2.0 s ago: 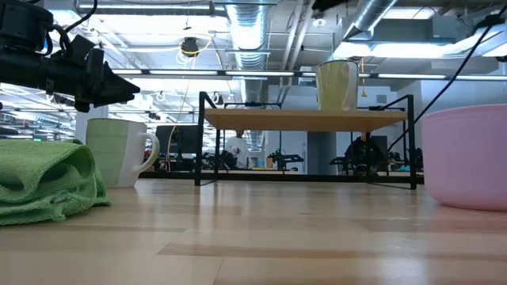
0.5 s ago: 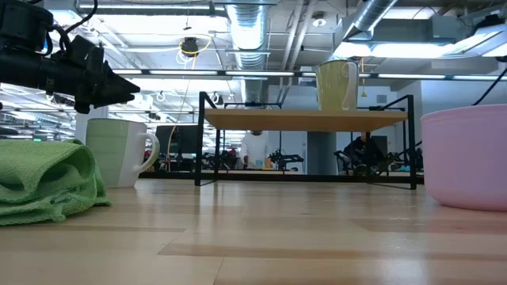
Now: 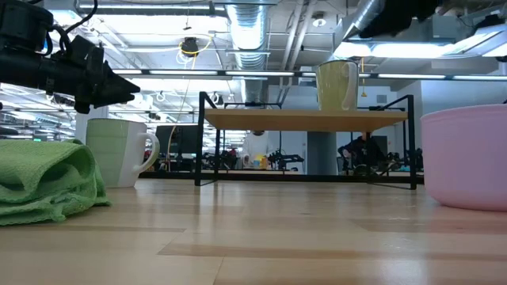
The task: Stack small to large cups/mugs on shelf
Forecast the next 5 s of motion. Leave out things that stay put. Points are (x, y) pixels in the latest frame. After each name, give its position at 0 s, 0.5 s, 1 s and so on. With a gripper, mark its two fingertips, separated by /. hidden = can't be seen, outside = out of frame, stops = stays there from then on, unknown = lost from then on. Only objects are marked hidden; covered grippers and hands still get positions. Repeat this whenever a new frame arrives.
wooden shelf with black frame: (306, 136) (306, 136) (306, 136) (314, 135) (318, 135) stops
yellow mug: (337, 85) (337, 85) (337, 85) (344, 85) (349, 85) stops
robot's left gripper: (134, 98)/(138, 91) (134, 98)/(138, 91) (134, 98)/(138, 91) (134, 98)/(138, 91) (134, 88)/(138, 80) (133, 59)/(127, 46) (119, 56)/(116, 39) (121, 93)/(127, 79) (109, 115)/(118, 106) (94, 126)/(105, 119) (103, 124)/(113, 116)
robot's right gripper: (371, 26)/(360, 36) (371, 61)/(360, 70) (369, 96)/(359, 102) (381, 103)/(368, 109) (397, 85)/(381, 93) (411, 87)/(390, 98) (414, 87)/(393, 99) (414, 87)/(393, 99) (414, 87)/(393, 99) (415, 89)/(394, 100) (417, 91)/(395, 102)

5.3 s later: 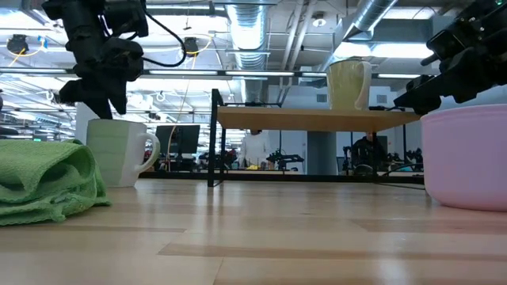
robot's left gripper: (110, 122)/(120, 114) (103, 109)/(112, 104) (98, 108)/(109, 103) (92, 117)/(104, 115) (88, 131)/(99, 132) (84, 139)/(94, 142) (85, 139)/(96, 142) (86, 139)/(97, 142) (86, 139)/(98, 142) (90, 139)/(99, 142) (97, 139)/(97, 140)
robot's right gripper: (417, 91)/(395, 102) (419, 97)/(397, 108) (419, 97)/(397, 107) (420, 97)/(397, 107) (420, 97)/(397, 107) (420, 97)/(397, 107) (420, 97)/(397, 107) (422, 100)/(399, 111) (422, 101)/(399, 110) (422, 101)/(398, 110) (425, 106)/(401, 114)

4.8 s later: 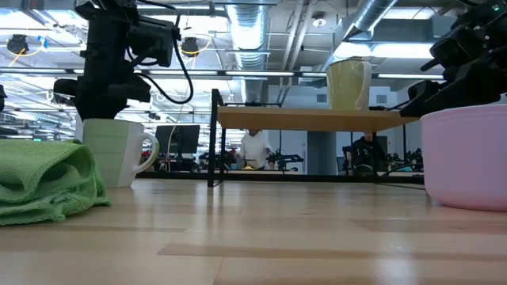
green and white mug: (118, 153) (118, 153) (120, 153) (140, 117) (160, 82) (179, 47) (219, 46) (242, 67) (254, 61) (266, 53) (265, 50)
robot's left gripper: (94, 140)/(96, 141) (96, 140)/(98, 141) (97, 141)/(99, 141) (109, 141)/(109, 141) (144, 93)/(144, 93) (168, 46)/(168, 46) (211, 45)/(211, 45) (237, 61)/(237, 61) (252, 64)/(252, 64) (264, 49)/(264, 49) (261, 52)/(261, 52)

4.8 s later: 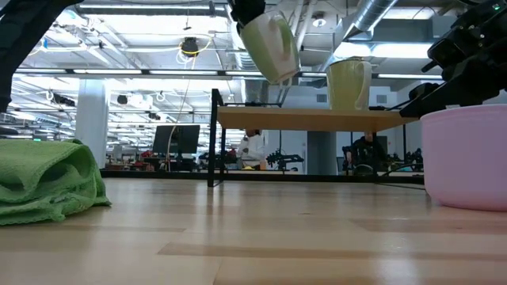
green and white mug: (270, 48) (258, 55) (246, 73) (245, 79) stops
robot's left gripper: (266, 47)/(266, 47) (257, 50)/(257, 50) (242, 69)/(242, 69) (243, 76)/(243, 76) (243, 76)/(243, 76) (245, 76)/(245, 76) (245, 76)/(245, 76) (245, 76)/(245, 76) (238, 77)/(238, 77) stops

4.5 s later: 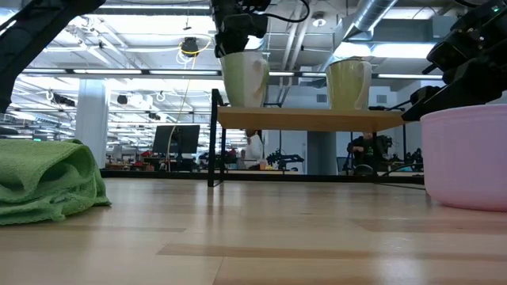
robot's left gripper: (238, 78)/(238, 77) (239, 78)/(240, 76) (252, 75)/(253, 74) (261, 71)/(262, 71) (267, 68)/(268, 68) (267, 55)/(269, 55) outside outside outside (196, 9)/(200, 7) (156, 34)/(159, 32)
robot's right gripper: (425, 106)/(403, 118) (425, 106)/(403, 118) (425, 106)/(403, 118) (426, 107)/(403, 118) (426, 107)/(403, 119) (417, 91)/(395, 104) (413, 45)/(392, 62) (391, 13)/(372, 28) (391, 3)/(370, 19) (391, 3)/(370, 18) outside/(345, 9)

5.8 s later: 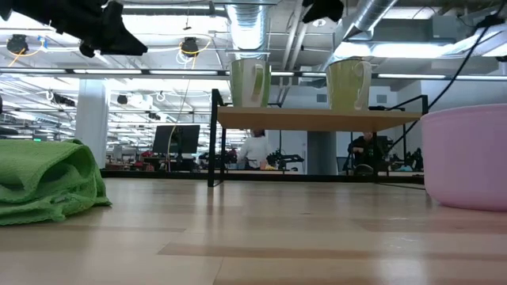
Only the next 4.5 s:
green and white mug: (250, 83) (250, 83) (250, 83) (250, 83) (250, 83) (250, 83) (250, 83) (252, 83) (257, 82) (261, 83)
robot's left gripper: (143, 53)/(147, 51) (142, 58)/(145, 56) (141, 61)/(144, 59) (128, 67)/(132, 64) (120, 76)/(124, 73) (118, 82)/(122, 80) stops
robot's right gripper: (304, 4)/(304, 21) (281, 12)/(283, 26) (277, 14)/(282, 25) (273, 17)/(280, 26) (262, 46)/(270, 54) (261, 50)/(272, 57) (256, 71)/(267, 77) (259, 75)/(267, 79) (262, 77)/(263, 77) (266, 77)/(266, 77)

